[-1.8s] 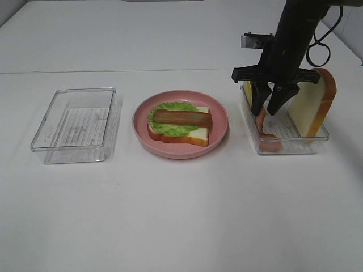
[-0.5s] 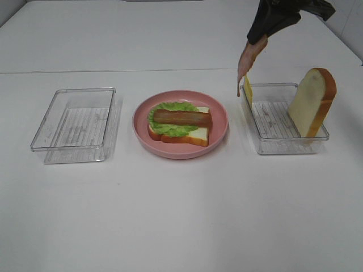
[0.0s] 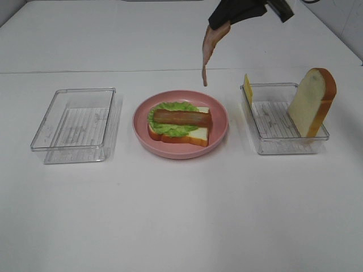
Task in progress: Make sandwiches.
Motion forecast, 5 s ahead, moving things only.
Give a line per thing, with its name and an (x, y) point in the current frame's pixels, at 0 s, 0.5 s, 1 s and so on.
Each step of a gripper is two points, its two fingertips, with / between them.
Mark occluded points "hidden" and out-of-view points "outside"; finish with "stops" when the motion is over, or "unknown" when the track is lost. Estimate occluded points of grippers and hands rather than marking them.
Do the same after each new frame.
bacon strip: (212, 48) (167, 75) (154, 86) (168, 106) (179, 107) (182, 111) (185, 115) (187, 117) stops
black robot gripper: (210, 27)/(214, 29) (164, 50)/(167, 54) (158, 69)/(160, 73) (177, 95)/(179, 98) (193, 94)/(198, 98) (194, 87)/(208, 91) (195, 79)/(218, 85) (206, 71)/(236, 76) (233, 67)/(263, 66) (237, 79)/(260, 78) (241, 92)/(256, 91)

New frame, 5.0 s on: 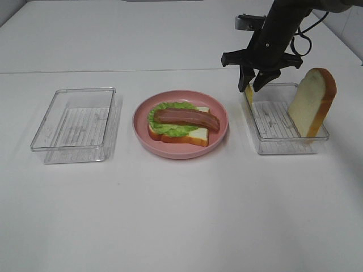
yellow cheese slice: (248, 93) (250, 92) (246, 66) (204, 66) (183, 80) (180, 95) (177, 109) (178, 116) stops
black robot gripper: (241, 92)/(256, 91) (246, 86)/(252, 85) (244, 59)/(248, 56) (202, 58)/(206, 55) (183, 71)/(189, 69) (182, 85)/(190, 83) (180, 99)/(191, 98) (172, 98)/(201, 101) (190, 80)/(225, 80) (248, 43)/(289, 44) (297, 32)/(340, 36)

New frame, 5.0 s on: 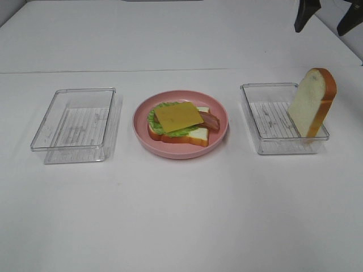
white bread slice: (313, 103) (313, 103) (313, 103) (313, 103) (311, 100) (291, 71) (230, 57) (179, 81) (173, 97) (172, 106) (176, 111)
black robot gripper: (297, 32)/(340, 36) (308, 58)/(350, 63) (305, 85)/(344, 89) (311, 89)/(336, 88) (315, 86)/(332, 83) (300, 55)/(315, 54) (245, 40)/(259, 46) (193, 68)/(206, 75) (186, 85)/(198, 92) (182, 91)/(201, 105) (187, 94)/(215, 113)

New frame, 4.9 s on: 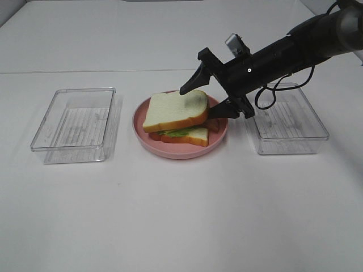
black robot gripper: (180, 94)/(206, 116) (204, 92)/(237, 107) (239, 78)/(280, 82) (303, 89)/(348, 92) outside outside outside outside outside outside outside

